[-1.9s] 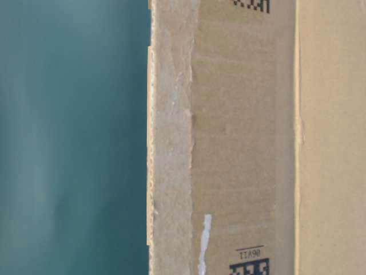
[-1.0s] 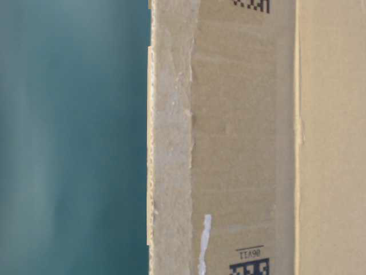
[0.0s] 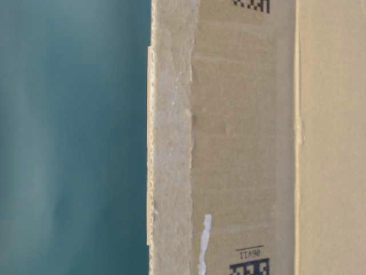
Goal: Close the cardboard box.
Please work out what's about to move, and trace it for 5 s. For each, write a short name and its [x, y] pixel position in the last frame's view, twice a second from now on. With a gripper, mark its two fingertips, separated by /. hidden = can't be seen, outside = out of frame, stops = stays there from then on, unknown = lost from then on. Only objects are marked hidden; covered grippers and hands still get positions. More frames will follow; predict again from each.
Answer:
left gripper: outside outside outside [202, 144]/[198, 142] [205, 113]/[199, 111] [228, 110]/[221, 108] stops

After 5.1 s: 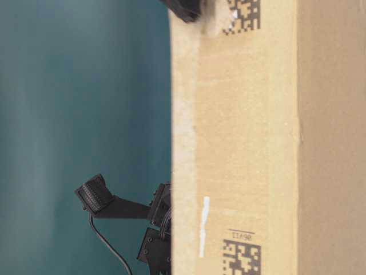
cardboard box: [268, 137] [284, 137] [278, 137] [276, 137] [275, 137] [272, 137] [269, 137] [268, 137] [272, 137] [289, 137] [297, 137]
left gripper: [229, 111]/[222, 108] [229, 111]/[222, 108] [216, 117]/[210, 115] [145, 139]/[139, 136] [161, 156]/[158, 151] [159, 157]/[157, 152] [157, 158]/[155, 153] [162, 170]/[159, 164] [180, 196]/[178, 190] [219, 218]/[216, 212] [238, 228]/[234, 223]
right gripper: [196, 19]/[188, 22] [260, 45]/[252, 47] [261, 49]/[253, 52] [261, 50]/[253, 53] [260, 51]/[253, 54] [260, 51]/[253, 54] [260, 51]/[252, 54] [257, 48]/[249, 52] [250, 42]/[242, 46] stops

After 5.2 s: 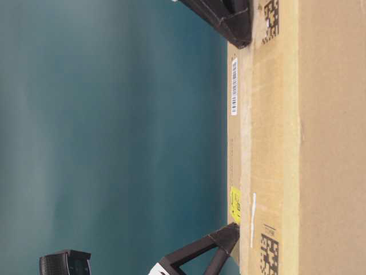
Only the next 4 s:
left gripper: [239, 229]/[235, 223] [230, 226]/[223, 221] [219, 226]/[209, 220] [223, 227]/[212, 222] [248, 223]/[238, 218] [251, 222]/[242, 217] [250, 222]/[241, 216] stops
right gripper: [248, 45]/[240, 48] [244, 48]/[237, 51] [242, 50]/[235, 53] [242, 50]/[235, 53] [244, 49]/[237, 53] stops

